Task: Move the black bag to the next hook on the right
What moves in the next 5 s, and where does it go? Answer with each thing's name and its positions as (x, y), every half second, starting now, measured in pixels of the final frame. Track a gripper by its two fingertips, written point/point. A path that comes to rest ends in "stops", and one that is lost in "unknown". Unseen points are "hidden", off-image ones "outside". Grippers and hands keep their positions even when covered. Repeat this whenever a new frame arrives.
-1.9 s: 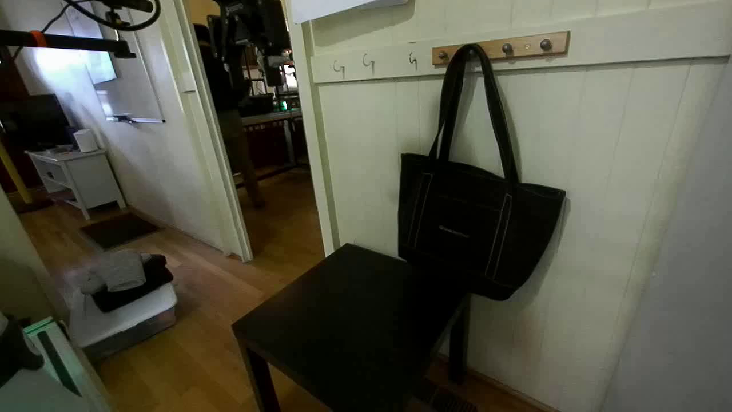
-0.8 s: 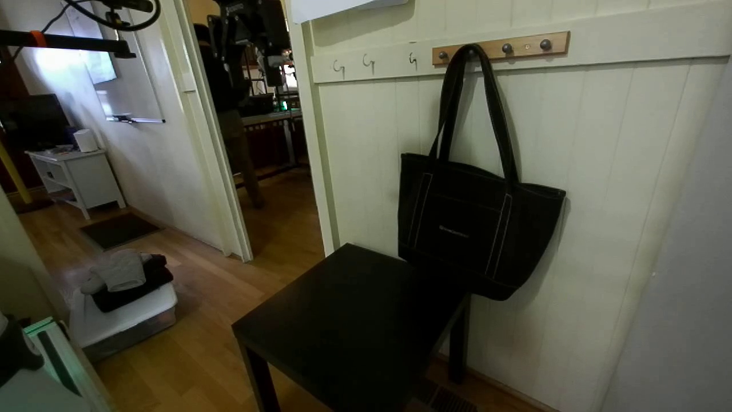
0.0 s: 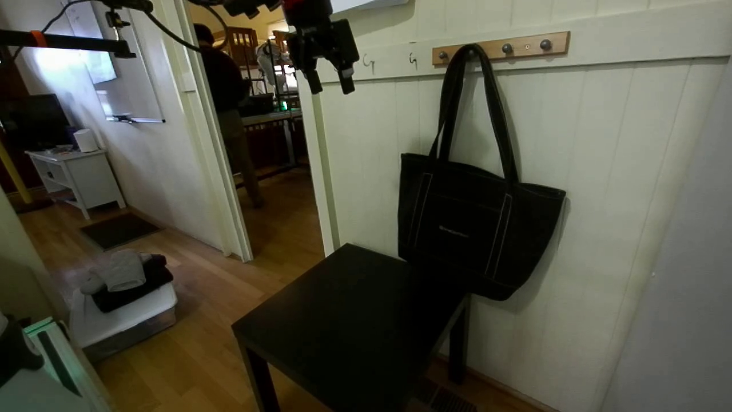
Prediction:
gripper: (350, 92)/(320, 93) (383, 87)/(358, 95) (400, 88)/(377, 97) (401, 85)/(377, 95) (414, 75)/(390, 90) (426, 81)/(402, 96) (440, 81)/(416, 97) (448, 79)/(424, 97) (451, 80)/(428, 98) (452, 82)/(431, 100) (457, 81)/(438, 97)

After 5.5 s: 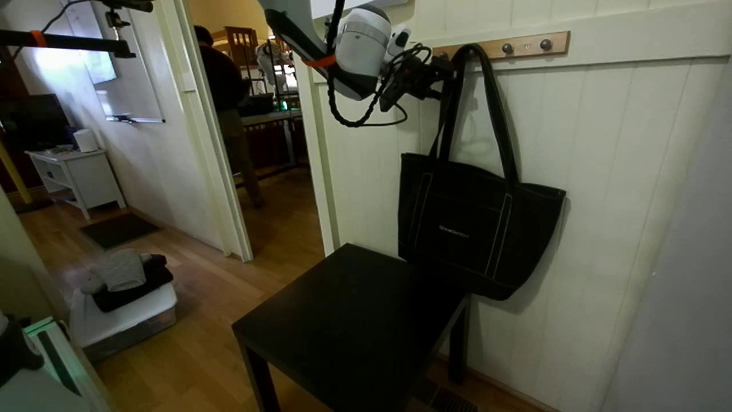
black tote bag: (477, 207) (479, 207) (481, 207) (479, 207) (478, 207) (477, 207) (477, 207) (473, 206) (466, 203) (459, 201) (467, 204)
gripper: (462, 81)/(444, 96) (460, 90)/(453, 96) (458, 93)/(457, 94) (467, 84)/(455, 94) (471, 76)/(452, 91) (469, 78)/(451, 93) (469, 84)/(458, 92) (468, 86)/(466, 87) (466, 80)/(464, 81) (462, 71)/(460, 73) (466, 64)/(464, 65)

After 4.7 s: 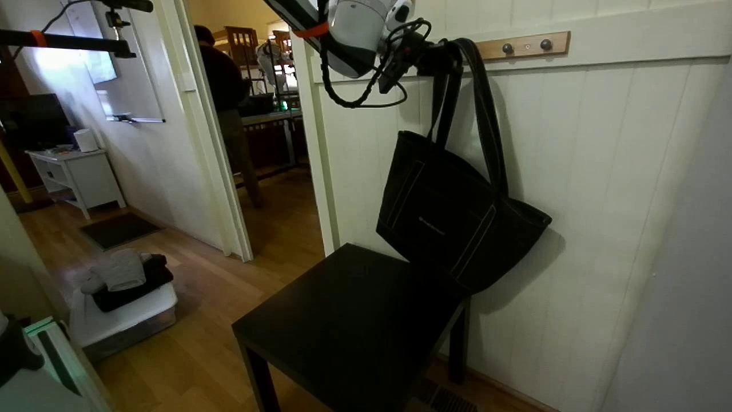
black tote bag: (456, 200) (471, 205) (480, 202) (479, 198) (486, 203) (493, 205) (493, 199) (490, 197) (494, 201) stops
gripper: (462, 69)/(460, 71) (469, 62)/(467, 64) (481, 64)/(478, 66) (481, 62)/(479, 64) (488, 68)/(485, 70) (499, 62)/(496, 64) (497, 61)/(495, 64) (498, 64)/(496, 66) (498, 71)/(496, 73) stops

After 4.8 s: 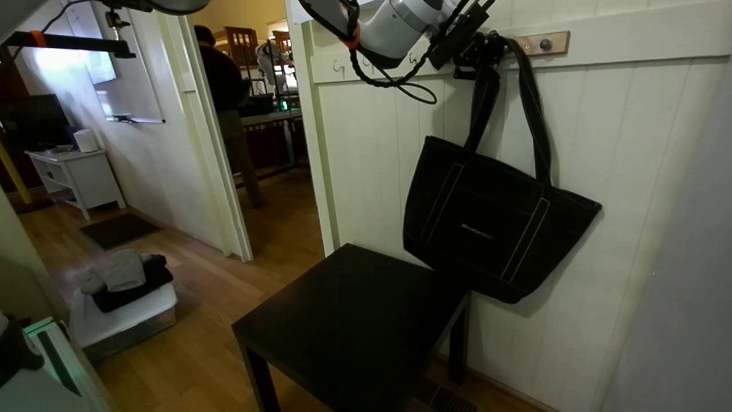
black tote bag: (495, 201) (499, 205) (503, 208) stops
gripper: (499, 76)/(497, 78) (499, 78)/(497, 80) (503, 80)/(492, 91) (505, 80)/(478, 103) (507, 80)/(478, 103) (512, 82)/(482, 105) (505, 87)/(475, 109) (499, 91)/(468, 113) (495, 100)/(463, 120) (496, 85)/(464, 107) (507, 74)/(473, 102)

